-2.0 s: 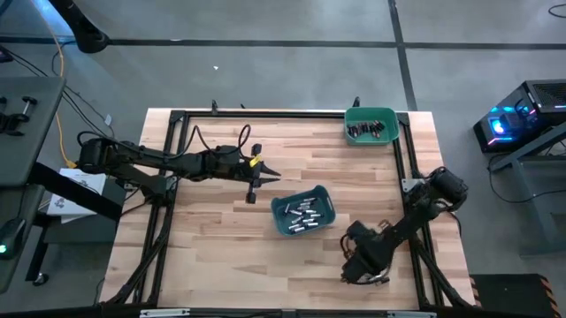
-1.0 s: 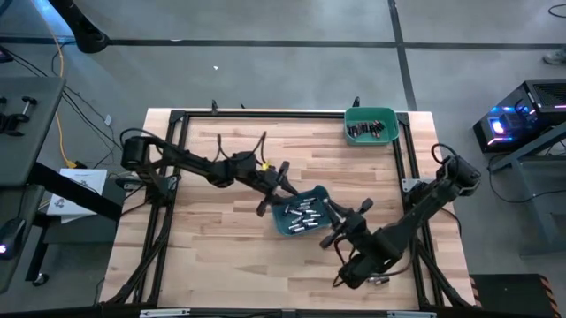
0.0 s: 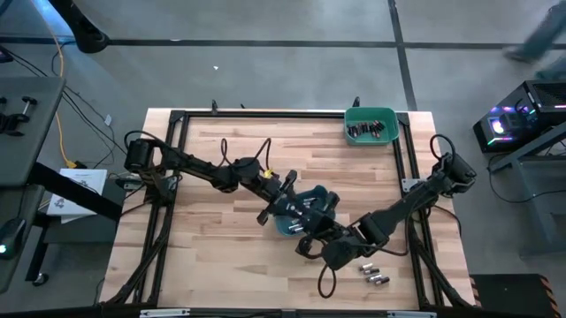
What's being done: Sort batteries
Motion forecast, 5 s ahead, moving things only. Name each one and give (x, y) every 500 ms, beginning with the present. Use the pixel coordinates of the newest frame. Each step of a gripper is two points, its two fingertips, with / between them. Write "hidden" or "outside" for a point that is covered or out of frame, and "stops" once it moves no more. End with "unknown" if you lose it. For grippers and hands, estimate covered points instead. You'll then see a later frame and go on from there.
silver battery: (366, 267) (366, 267) hidden hidden hidden hidden hidden hidden hidden (351, 254) hidden
robot's left gripper: (306, 209)/(300, 218) (299, 214)/(297, 217) (291, 200)/(290, 203) (295, 208)/(293, 211) (297, 200)/(294, 205) (299, 182)/(297, 188) (281, 172)/(280, 177) (281, 171)/(280, 177) (281, 171)/(280, 177) (273, 160)/(273, 166) (265, 166)/(265, 171)
robot's right gripper: (293, 208)/(293, 207) (293, 208)/(295, 204) (308, 203)/(317, 192) (310, 219)/(318, 207) (319, 240)/(326, 228) (341, 283)/(347, 275) (360, 276)/(361, 264) (361, 271)/(361, 263) (360, 264)/(360, 262) (325, 215)/(326, 214) (300, 204)/(300, 202)

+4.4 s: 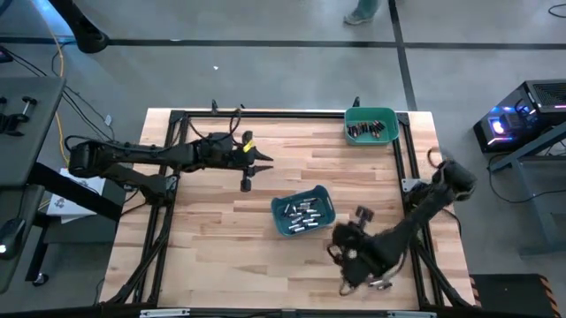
silver battery: (351, 254) hidden hidden hidden (305, 207) (305, 207) (305, 207) (305, 207) hidden hidden hidden
black and copper battery: hidden hidden hidden (373, 273) (373, 273) hidden hidden hidden (374, 256) (374, 248) (374, 238)
robot's left gripper: (274, 161)/(274, 167) (267, 164)/(267, 169) (264, 167)/(263, 173) (264, 165)/(264, 171) (269, 163)/(269, 168) (269, 164)/(269, 169) (268, 164)/(269, 169) (262, 155)/(262, 160) (249, 151)/(250, 157) stops
robot's right gripper: (338, 225)/(338, 224) (299, 202)/(299, 201) (301, 207)/(302, 200) (315, 241)/(316, 235) (363, 316)/(367, 308) (370, 291)/(372, 281) (373, 284)/(373, 278) (340, 268)/(341, 267) (294, 209)/(294, 207) (306, 209)/(306, 208) (308, 211)/(309, 206)

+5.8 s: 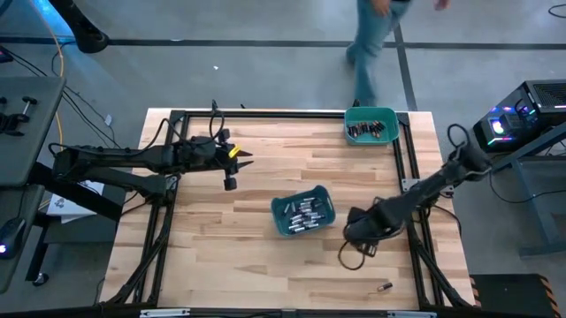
robot's right gripper: (367, 234)/(371, 226) (375, 220)/(378, 212) (370, 215)/(373, 207) (344, 196)/(352, 194) (343, 197)/(353, 194) (347, 192)/(348, 191) (356, 121)/(357, 120) (364, 126)/(365, 126) (365, 129)/(370, 128) (362, 132)/(372, 129) (352, 222)/(359, 214)

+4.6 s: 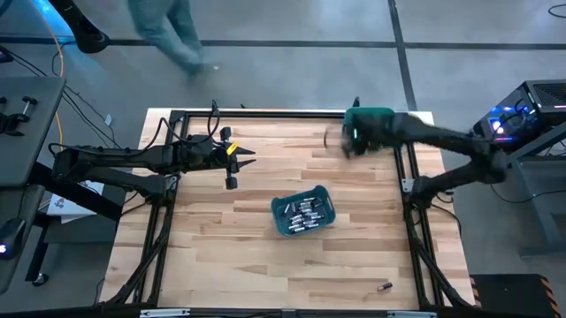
black and copper battery: (385, 286) (385, 286) hidden hidden hidden hidden hidden hidden hidden (365, 133) (365, 133)
robot's right gripper: (357, 145)/(367, 142) (354, 240)/(360, 231) (375, 292)/(376, 277) (387, 298)/(385, 281) (379, 280)/(379, 278) (352, 212)/(353, 212) (371, 139)/(372, 139) (363, 129)/(364, 129) (363, 132)/(367, 131) (367, 119)/(376, 117) (331, 157)/(339, 151)

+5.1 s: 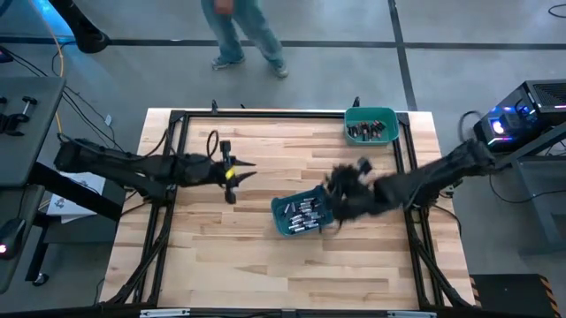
blue plastic bin: (303, 211) (303, 211) (303, 211) (303, 211) (304, 211) (305, 210) (298, 202) (288, 172) (277, 140) (272, 130) (272, 131)
robot's left gripper: (256, 164)/(257, 170) (253, 206)/(250, 214) (273, 221)/(265, 234) (278, 222)/(270, 231) (281, 222)/(278, 226) (282, 220)/(275, 228) (279, 225)/(278, 226) (281, 201)/(281, 201) (277, 160)/(277, 160) (274, 149)/(274, 150) (273, 140)/(274, 149)
robot's right gripper: (325, 172)/(332, 165) (313, 224)/(318, 215) (316, 235)/(321, 226) stops

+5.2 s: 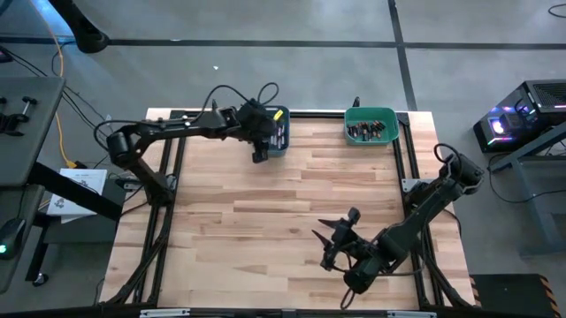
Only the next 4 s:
green plastic bin: (371, 125) (371, 125) (371, 126) (368, 126) (347, 131) (317, 134) (306, 132) stops
black and copper battery: (371, 131) (371, 131) (370, 131) (368, 132) hidden hidden hidden hidden (302, 134)
black and copper battery: (365, 133) (365, 133) (365, 133) (363, 134) hidden hidden hidden hidden (301, 140)
robot's left gripper: (273, 135)/(274, 146) (264, 126)/(267, 138) (246, 153)/(249, 164) (246, 161)/(248, 173) (246, 161)/(248, 173) (246, 161)/(248, 173) (246, 161)/(248, 173) (246, 162)/(248, 173) (247, 156)/(250, 167)
robot's right gripper: (312, 229)/(318, 220) (325, 174)/(335, 168) (338, 129)/(350, 127) (340, 128)/(346, 126) (328, 140)/(328, 140) (308, 157)/(309, 157) (309, 148)/(309, 148) (307, 149)/(306, 140) (313, 158)/(314, 149)

